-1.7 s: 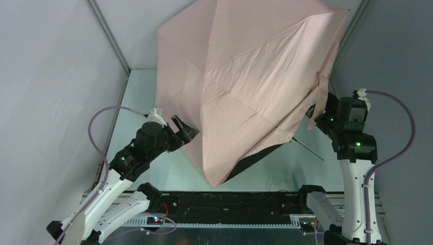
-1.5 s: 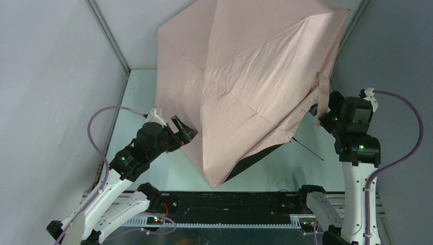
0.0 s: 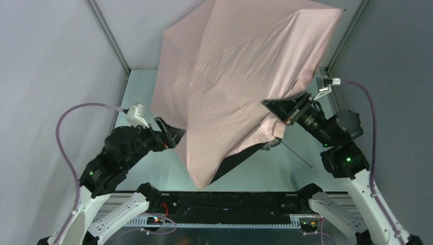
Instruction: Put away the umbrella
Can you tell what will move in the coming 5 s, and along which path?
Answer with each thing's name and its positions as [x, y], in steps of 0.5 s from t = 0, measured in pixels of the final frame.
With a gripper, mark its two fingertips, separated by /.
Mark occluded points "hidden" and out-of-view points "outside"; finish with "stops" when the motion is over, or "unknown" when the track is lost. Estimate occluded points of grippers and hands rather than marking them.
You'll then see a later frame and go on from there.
pink and black umbrella: [238, 83] [225, 80] [222, 78] [227, 73] [231, 68] [229, 64] [230, 61] [230, 60] [229, 58] [231, 53] [233, 44]
grey clamshell case: [263, 131] [266, 140] [271, 154] stops
robot's left gripper: [168, 132]/[185, 129] [152, 109]/[171, 109] [174, 88]/[201, 97] [179, 88]/[179, 88] [172, 83]/[172, 83] [163, 77]/[163, 77] [172, 72]/[172, 72] [170, 72]/[170, 72] [168, 77]/[168, 77] [173, 72]/[174, 72] [143, 69]/[169, 65]
robot's right gripper: [263, 100]/[263, 100] [239, 55]/[239, 55] [232, 36]/[232, 36] [239, 38]/[249, 44] [269, 72]/[280, 75] [267, 78]/[277, 76] [272, 98]/[284, 86] [243, 102]/[252, 103] [215, 91]/[220, 90] [206, 83]/[206, 83] [213, 66]/[213, 66]

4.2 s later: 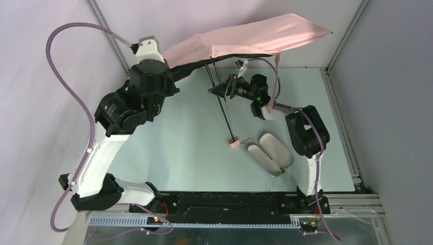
pink and black umbrella: [229, 58] [233, 49] [233, 39] [239, 39] [242, 40] [239, 46] [255, 51] [252, 50] [231, 43] [218, 46] [228, 49]
robot's left gripper: [170, 76]/[170, 76] [161, 63]/[186, 59] [133, 87]/[157, 82] [207, 116]/[226, 117] [223, 121]/[234, 122] [230, 126]/[230, 126] [233, 126]/[233, 126] [230, 127]/[234, 127] [232, 114]/[237, 114] [234, 119]/[234, 119] [242, 117]/[242, 117]
robot's right gripper: [209, 90]/[213, 89] [206, 79]/[206, 79] [220, 58]/[221, 58] [227, 62]/[229, 62] [230, 64]/[232, 64] [228, 71]/[240, 72] [229, 68]/[236, 73] [226, 74]/[226, 74] [226, 63]/[227, 63] [236, 83]/[251, 88] [239, 63]/[242, 70]

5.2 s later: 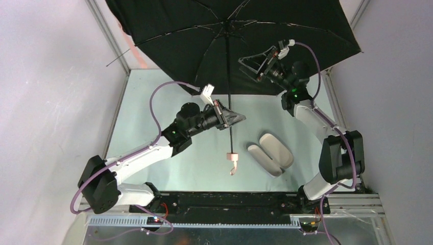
pink and black umbrella: [233, 49] [245, 46] [250, 44] [247, 43] [243, 42] [241, 42] [238, 44] [239, 47] [244, 49] [262, 54] [249, 62]
robot's left gripper: [245, 117]/[245, 117] [250, 117]/[250, 117] [253, 118]/[253, 118] [251, 118]/[251, 118] [252, 116]/[252, 116] [252, 118]/[252, 118] [248, 115]/[248, 115] [246, 115]/[246, 115] [237, 121]/[237, 121] [223, 109]/[223, 109] [224, 114]/[224, 114]
robot's right gripper: [239, 60]/[240, 67] [235, 40]/[235, 49] [238, 29]/[237, 40] [238, 26]/[237, 37] [241, 20]/[239, 30] [233, 21]/[233, 28] [230, 29]/[230, 31] [232, 31]/[232, 33] [231, 34]/[231, 37] [230, 45]/[231, 47] [225, 59]/[226, 61]

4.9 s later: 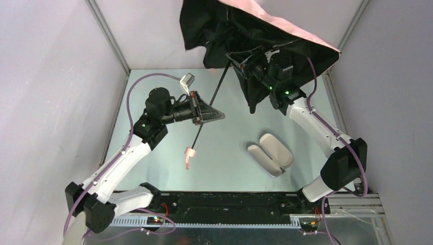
pink and black umbrella: [250, 60] [242, 78] [233, 88] [225, 86] [220, 106] [221, 109] [224, 108] [220, 110] [221, 113] stops
robot's left gripper: [224, 113]/[224, 113] [220, 102]/[225, 99] [212, 128]/[222, 121] [214, 129]/[214, 129] [213, 138]/[213, 138] [215, 136]/[215, 136] [218, 129]/[218, 129] [213, 124]/[213, 124] [204, 139]/[217, 131] [172, 98]/[189, 91] [184, 99]/[199, 94]
robot's right gripper: [226, 57]/[226, 60] [219, 86]/[220, 88] [217, 88]/[218, 91] [208, 81]/[209, 83] [211, 110]/[212, 112] [211, 123]/[214, 128] [216, 120]/[221, 131] [223, 131]/[230, 144] [246, 90]/[259, 102] [257, 101]/[273, 105] [250, 103]/[262, 110]

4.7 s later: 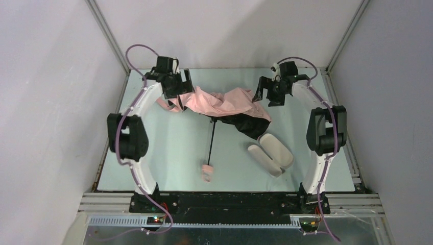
pink and black umbrella: [221, 115] [219, 116] [218, 117] [223, 123] [222, 126] [220, 128] [205, 79] [183, 79] [191, 120] [199, 125] [211, 140]
robot's left gripper: [177, 96]/[194, 91] [196, 102]/[205, 98] [218, 113]/[221, 111] [214, 121]/[218, 114] [204, 125]/[213, 118] [196, 138]/[205, 131] [174, 114]/[184, 108] [167, 130]/[178, 125] [167, 137]/[178, 132] [167, 126]/[178, 119] [173, 127]/[184, 121]
robot's right gripper: [253, 101]/[268, 106] [242, 108]/[253, 116] [217, 109]/[230, 116] [221, 113]/[237, 114] [222, 122]/[235, 123] [224, 123]/[228, 123] [207, 55]/[213, 55] [187, 103]/[192, 100] [196, 136]/[201, 134] [203, 127]/[209, 125] [216, 139]/[227, 139]

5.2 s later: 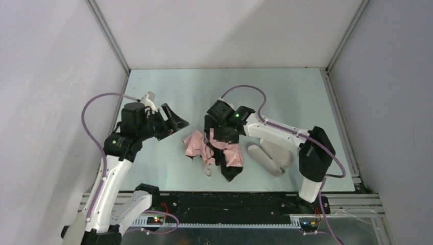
pink and black umbrella: [216, 149] [219, 148] [219, 148] [219, 148] [219, 148] [219, 148] [219, 148] [222, 146] [224, 145] [227, 140] [227, 127]
grey clamshell case: [271, 154] [271, 154] [271, 154] [277, 140] [282, 134] stops
robot's left gripper: [176, 129]/[188, 123] [191, 140]/[204, 135] [201, 142]/[214, 139] [199, 141]/[213, 139] [199, 132]/[213, 131] [213, 137]/[218, 137] [205, 149]/[213, 150] [218, 151]/[223, 150] [203, 146]/[215, 144] [198, 150]/[213, 146] [214, 140]/[225, 134]
robot's right gripper: [207, 141]/[226, 143] [237, 137]/[257, 140] [264, 146]/[280, 156] [275, 122]/[288, 132] [277, 113]/[293, 122] [242, 135]/[258, 138] [227, 145]/[240, 148] [221, 142]/[236, 147] [224, 143]/[236, 146] [234, 138]/[234, 139] [231, 122]/[232, 123]

